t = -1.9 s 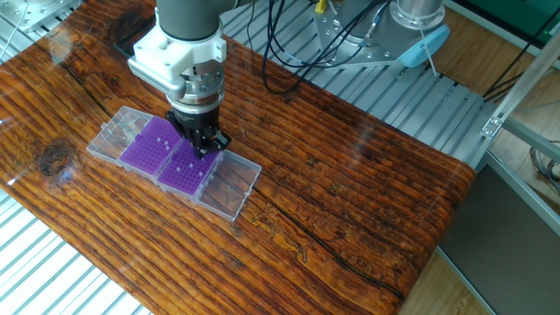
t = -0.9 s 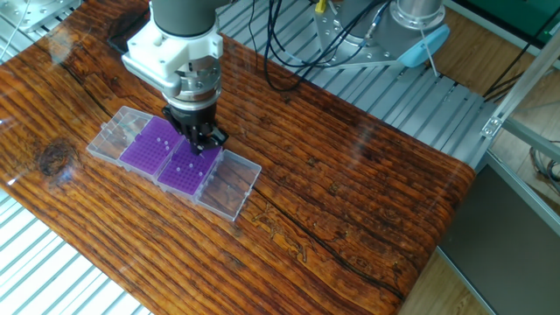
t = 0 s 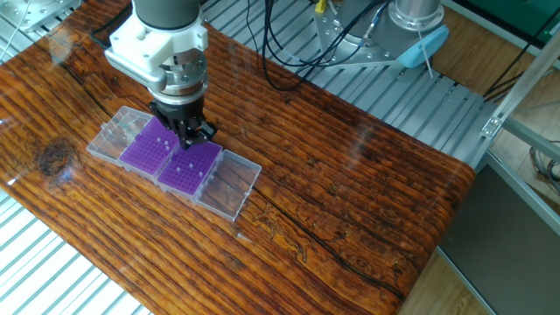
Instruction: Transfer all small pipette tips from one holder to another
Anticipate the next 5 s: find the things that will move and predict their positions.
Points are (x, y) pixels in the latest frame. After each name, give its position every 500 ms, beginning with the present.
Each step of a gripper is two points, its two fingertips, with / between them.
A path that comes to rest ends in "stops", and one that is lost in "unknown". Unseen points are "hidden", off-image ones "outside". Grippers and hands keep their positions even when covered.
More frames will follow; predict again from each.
gripper: (187, 144)/(187, 144) (190, 146)/(188, 144) (192, 151)/(188, 149) (191, 156)/(185, 153) (192, 161)/(184, 158) (192, 163)/(184, 159) (194, 164)/(185, 160) (195, 164)/(186, 160) stops

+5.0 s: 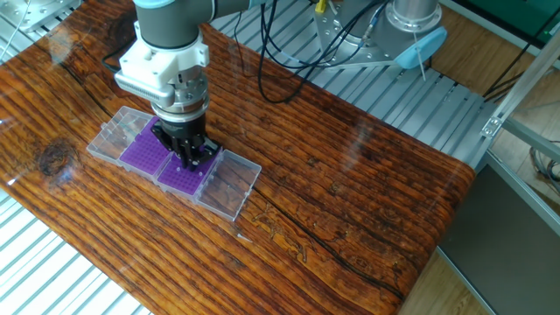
small clear pipette tip: (191, 166) (191, 166) (191, 166) (189, 166) (188, 166) (187, 162) (186, 156) (182, 149) (172, 145) (158, 145) (151, 147)
gripper: (195, 168)/(186, 164) (195, 169)/(186, 165) (193, 168)/(187, 166) (190, 167)/(189, 167) (188, 165)/(188, 165) (188, 162)/(187, 162) (187, 155)/(187, 155) (186, 147)/(185, 147) (175, 141)/(174, 141) (161, 140)/(161, 140) (154, 142)/(154, 142)

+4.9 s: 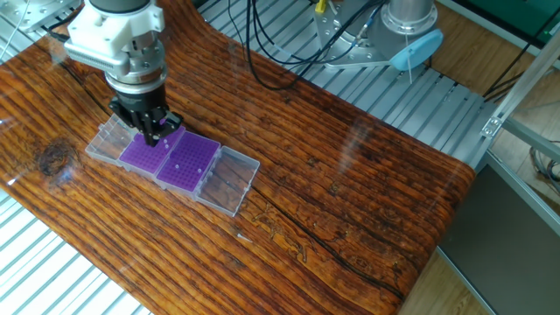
small clear pipette tip: (151, 146) (150, 151) (150, 154) (150, 157) (149, 156) (149, 154) (149, 154) (149, 156) (150, 156) (148, 153) (148, 152)
gripper: (154, 142)/(153, 142) (152, 147)/(151, 147) (152, 151)/(151, 150) (152, 154)/(151, 153) (151, 152)/(150, 152) (151, 150)/(150, 149) (152, 151)/(151, 151) (152, 152)/(151, 152) (152, 153)/(151, 152) (149, 148)/(149, 148) (151, 147)/(150, 147)

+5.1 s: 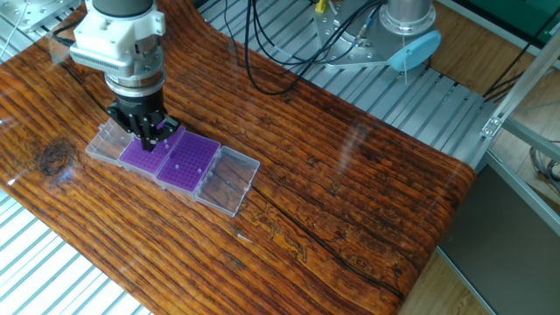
small clear pipette tip: (149, 151) (146, 152) (139, 153) (137, 157) (139, 155) (141, 153) (143, 152) (144, 153) stops
gripper: (151, 148)/(150, 148) (148, 147)/(148, 147) (142, 149)/(141, 149) (139, 153)/(139, 153) (141, 151)/(140, 151) (144, 149)/(143, 149) (146, 148)/(145, 148) (147, 150)/(146, 150) (148, 152)/(147, 152) (148, 152)/(147, 152) (153, 153)/(145, 151)

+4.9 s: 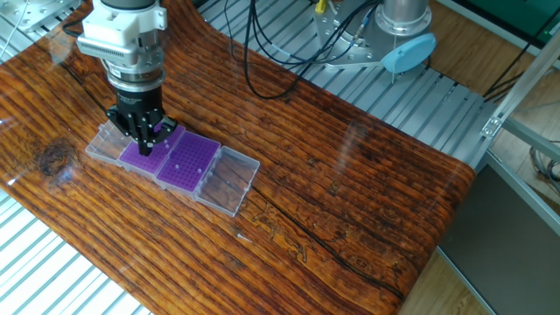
gripper: (151, 153)/(146, 152) (154, 152)/(144, 149) (156, 150)/(144, 147) (157, 144)/(146, 140) (161, 139)/(149, 135) (166, 138)/(155, 135) (179, 148)/(169, 144) (191, 163)/(182, 158) (194, 169)/(185, 164) (197, 172)/(188, 167) (201, 173)/(192, 168)

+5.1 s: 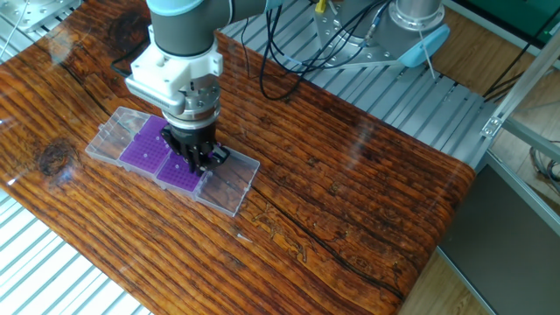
purple tip holder with clear lid: (207, 176) (207, 176) (207, 176) (207, 176) (207, 171) (206, 171) (204, 170) (203, 169) stops
purple tip holder with clear lid: (135, 143) (135, 143) (135, 143) (135, 143) (129, 144) (127, 143) stops

